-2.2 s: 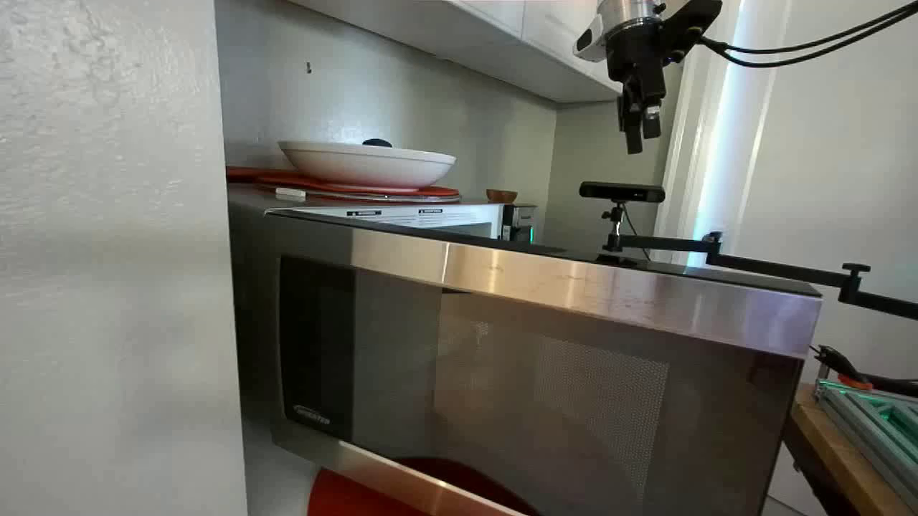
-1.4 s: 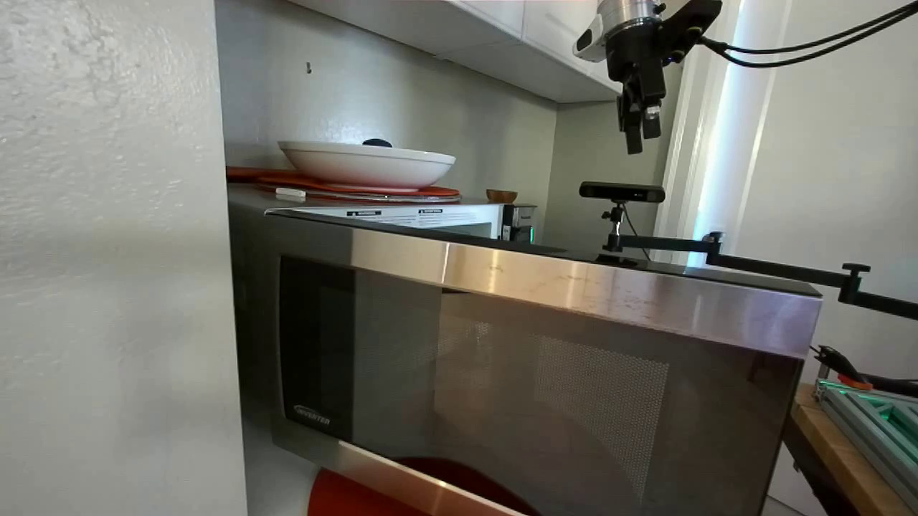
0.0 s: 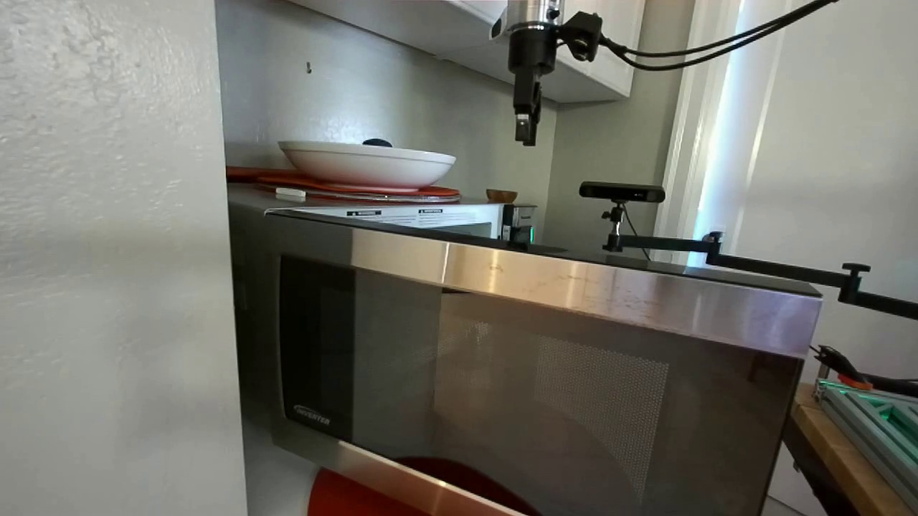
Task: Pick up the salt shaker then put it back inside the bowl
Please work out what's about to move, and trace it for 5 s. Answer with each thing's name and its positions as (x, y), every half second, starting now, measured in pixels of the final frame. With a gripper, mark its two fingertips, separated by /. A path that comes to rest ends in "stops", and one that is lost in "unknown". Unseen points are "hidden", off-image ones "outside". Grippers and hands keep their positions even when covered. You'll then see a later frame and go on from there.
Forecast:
gripper: (530, 146)/(523, 143) (485, 125)/(468, 121) (447, 125)/(421, 118) (426, 128)/(398, 119) (415, 137)/(388, 129) (407, 142)/(380, 134) (405, 144)/(378, 137) (397, 148)/(369, 143) (394, 149)/(366, 145) (391, 153)/(363, 149) (383, 152)/(360, 148)

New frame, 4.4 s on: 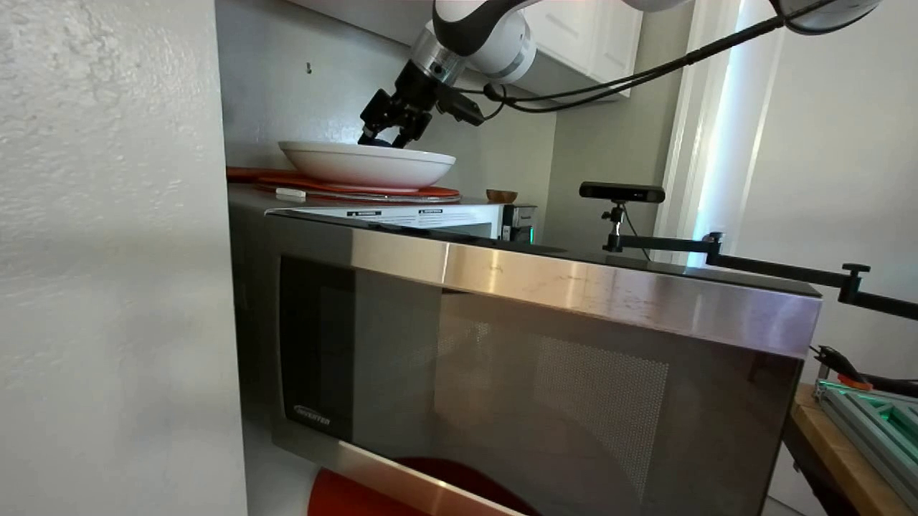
shaker-like brush with dark cap and white bristles: (376, 163) (375, 163) (373, 157) (363, 109) (353, 61) (347, 36) hidden hidden hidden hidden hidden
gripper: (392, 154)/(364, 149) (385, 150)/(359, 146) (381, 152)/(361, 150) (375, 116)/(355, 111) (364, 65)/(342, 55) outside outside outside outside outside outside

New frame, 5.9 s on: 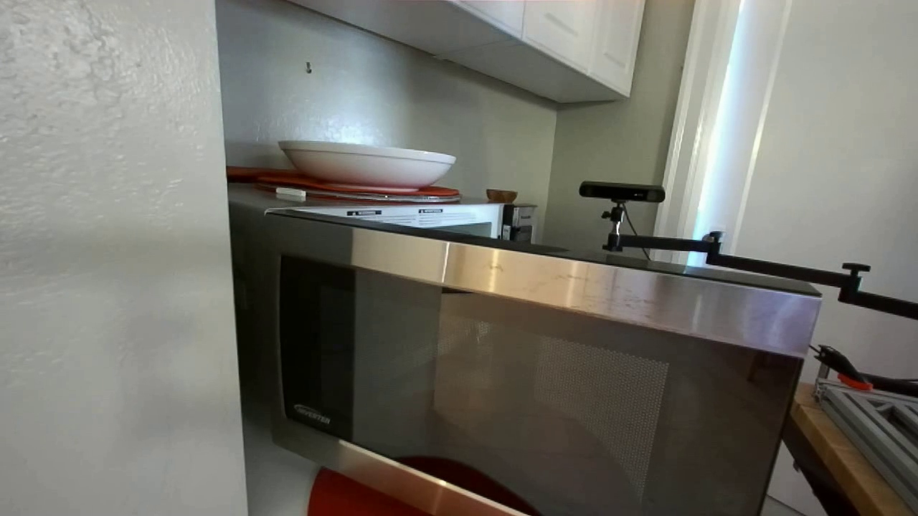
shaker-like brush with dark cap and white bristles: hidden hidden hidden hidden hidden (348, 4) (377, 58) (387, 96) (376, 120) (368, 141) (366, 155)
gripper: outside outside outside outside outside outside (377, 44)/(355, 41) (387, 81)/(364, 80) (379, 107)/(354, 106) (371, 125)/(345, 123) (371, 139)/(345, 137)

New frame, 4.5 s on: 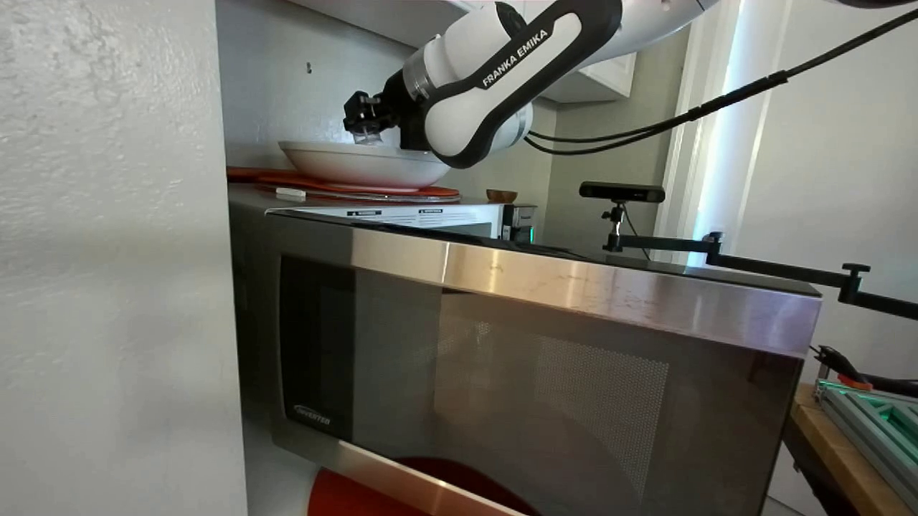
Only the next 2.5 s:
shaker-like brush with dark cap and white bristles: (367, 142) (365, 155) (361, 163) stops
gripper: (371, 127)/(345, 125) (371, 139)/(345, 137) (375, 126)/(336, 122) (379, 84)/(340, 77) (397, 42)/(361, 25) (435, 36)/(407, 17)

